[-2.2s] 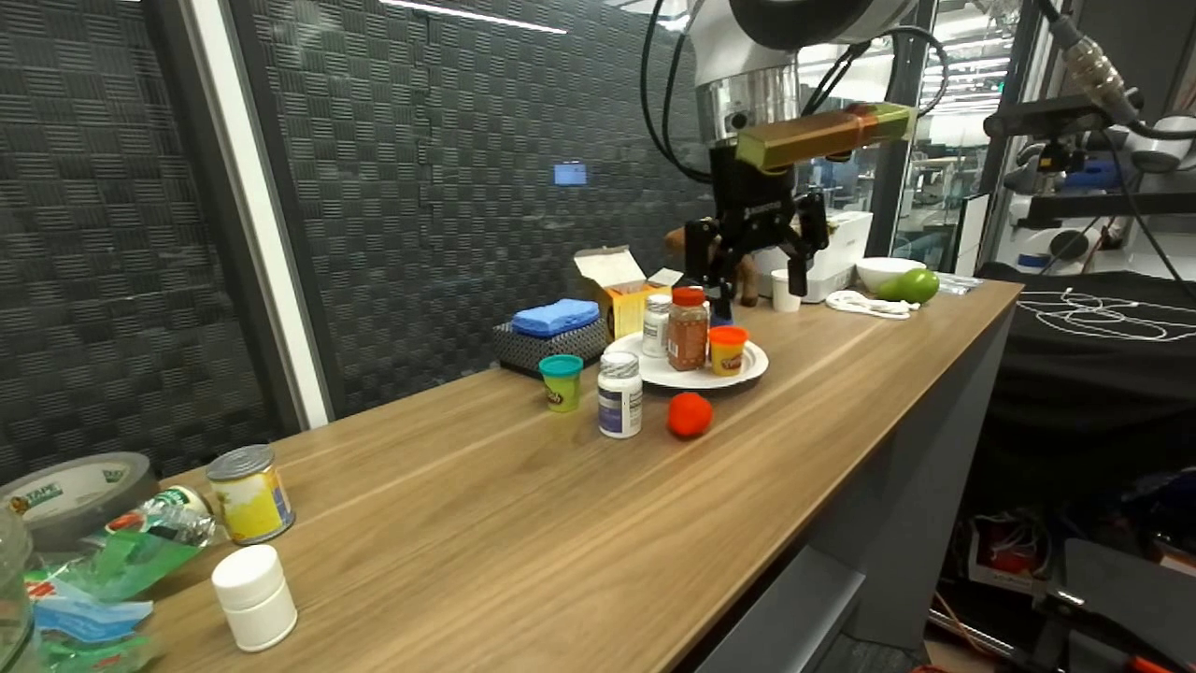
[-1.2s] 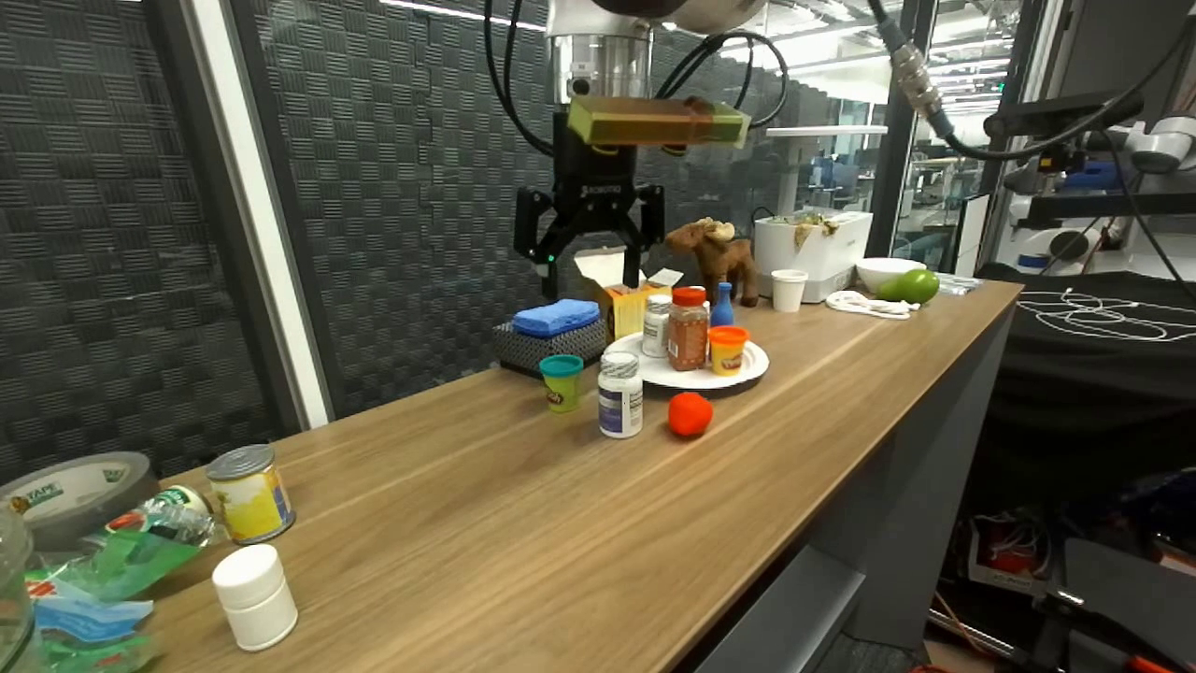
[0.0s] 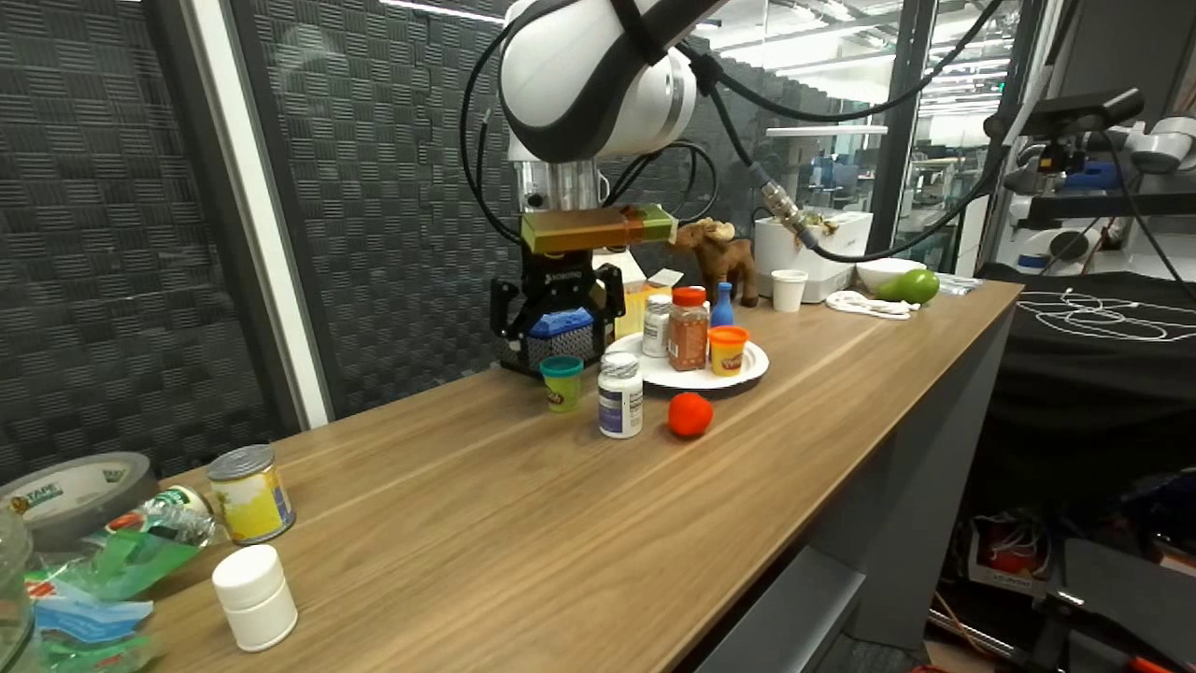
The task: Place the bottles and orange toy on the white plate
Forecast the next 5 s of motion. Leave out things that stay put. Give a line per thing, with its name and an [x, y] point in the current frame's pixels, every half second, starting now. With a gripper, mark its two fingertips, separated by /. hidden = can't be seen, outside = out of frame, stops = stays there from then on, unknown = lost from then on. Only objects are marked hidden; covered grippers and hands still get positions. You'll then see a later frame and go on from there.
green play-dough tub with teal lid: [562, 383] [563, 383] [570, 381] [576, 363] [599, 344] [618, 336] [630, 333] [638, 337] [642, 343] stops
gripper: [596, 353]/[527, 368] [590, 355]/[526, 368] [584, 365]/[547, 373] [588, 354]/[552, 362] [613, 326]/[577, 332] [641, 322]/[605, 325] [651, 321]/[616, 321] [663, 325]/[630, 324] [665, 329]/[632, 329] [663, 332]/[628, 332] [673, 326]/[612, 327]

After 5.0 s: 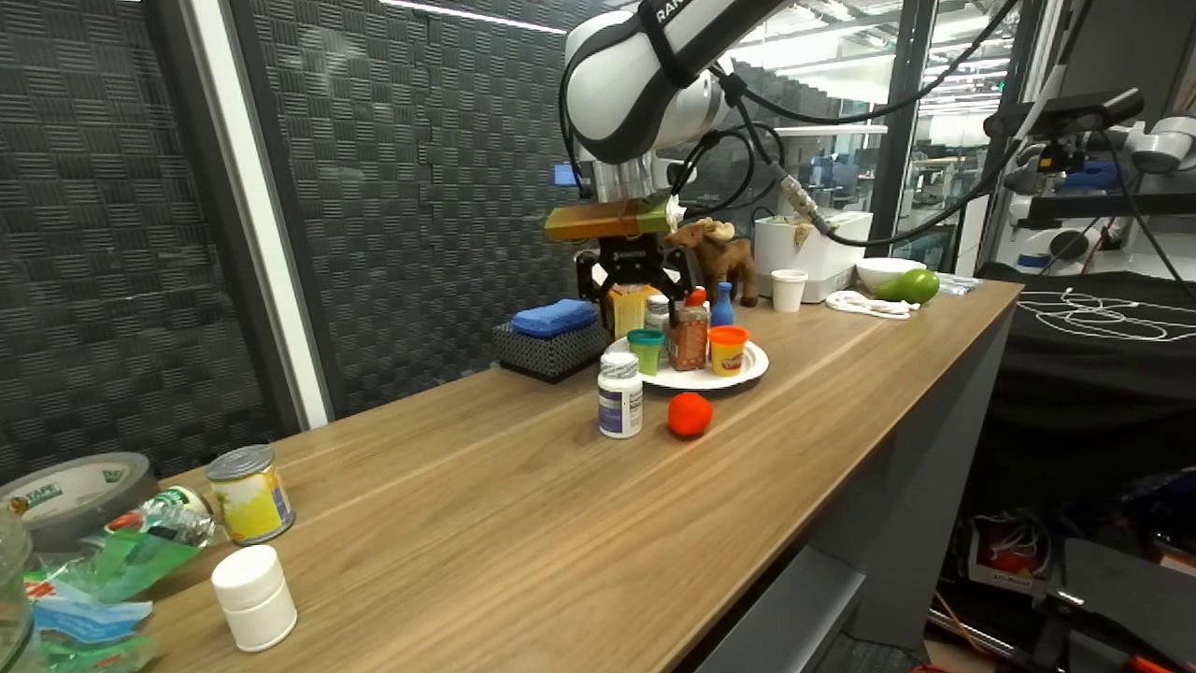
white pill bottle with purple label: [620, 394] [620, 394] [620, 394] [620, 394] [620, 394] [620, 394] [616, 394] [608, 390] [637, 366] [666, 342] [688, 329]
gripper: [673, 326]/[612, 327] [662, 314]/[598, 313] [655, 285]/[582, 285] [673, 317]/[595, 332] [668, 337]/[595, 357] [659, 357]/[589, 376] [642, 371]/[593, 385] [624, 372]/[592, 381] [631, 338]/[601, 347] [683, 306]/[653, 315] [709, 309]/[680, 317]

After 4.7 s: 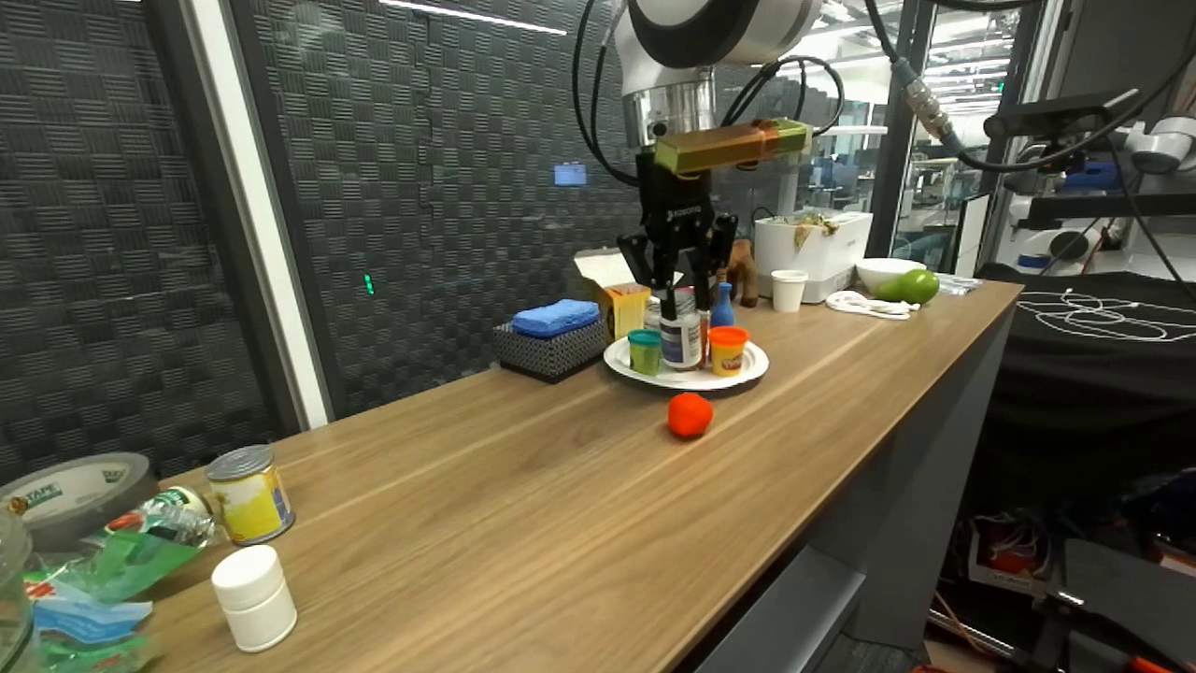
gripper: [701, 309]/[672, 318] [708, 307]/[679, 316] [707, 316]/[678, 324] [697, 319]/[667, 325] [694, 324]/[664, 328] [690, 332]/[660, 337] [700, 322]/[646, 330] [707, 310]/[641, 317] [717, 336]/[646, 339] [735, 373]/[657, 383] [747, 391]/[667, 403]

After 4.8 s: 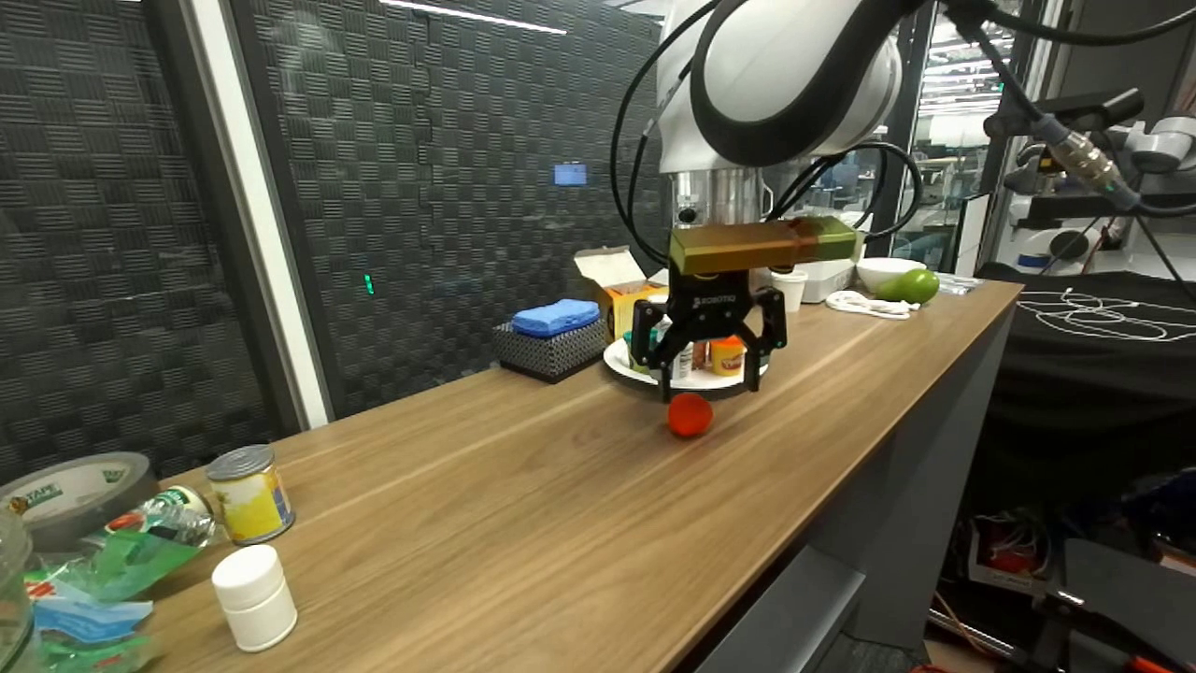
orange-red plush fruit toy: [690, 415] [690, 415] [690, 415] [688, 414] [686, 411] [688, 405] [690, 399] [691, 394] [691, 394] [691, 394] [698, 382]
gripper: [747, 389]/[668, 401] [743, 392]/[663, 404] [740, 407]/[660, 421] [726, 421]/[662, 434] [704, 433]/[685, 437] [700, 428]/[684, 432] [724, 409]/[666, 425] [722, 386]/[650, 405] [716, 385]/[646, 403] [710, 398]/[667, 410] [707, 397]/[670, 406]

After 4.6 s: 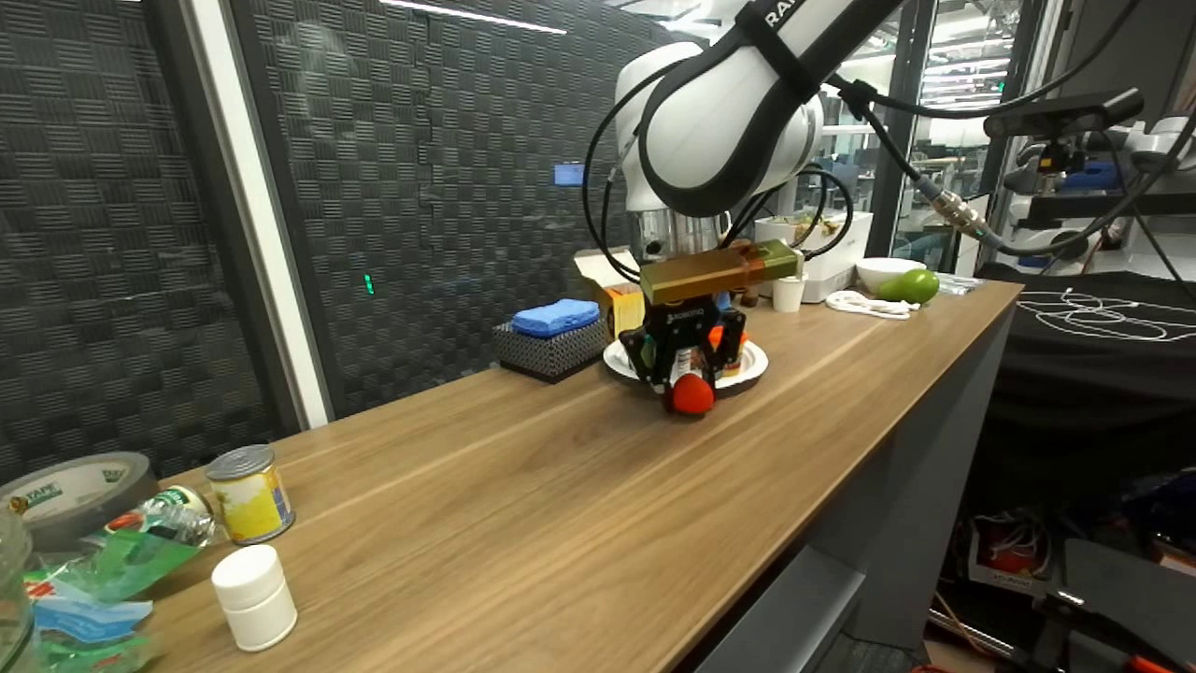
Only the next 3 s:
orange-red plush fruit toy: [691, 394] [699, 379] [707, 364] stops
gripper: [707, 400]/[670, 409] [707, 395]/[670, 404] [716, 375]/[678, 383] [728, 356]/[694, 366] [736, 340]/[675, 359] [747, 322]/[681, 340] [819, 285]/[747, 308]

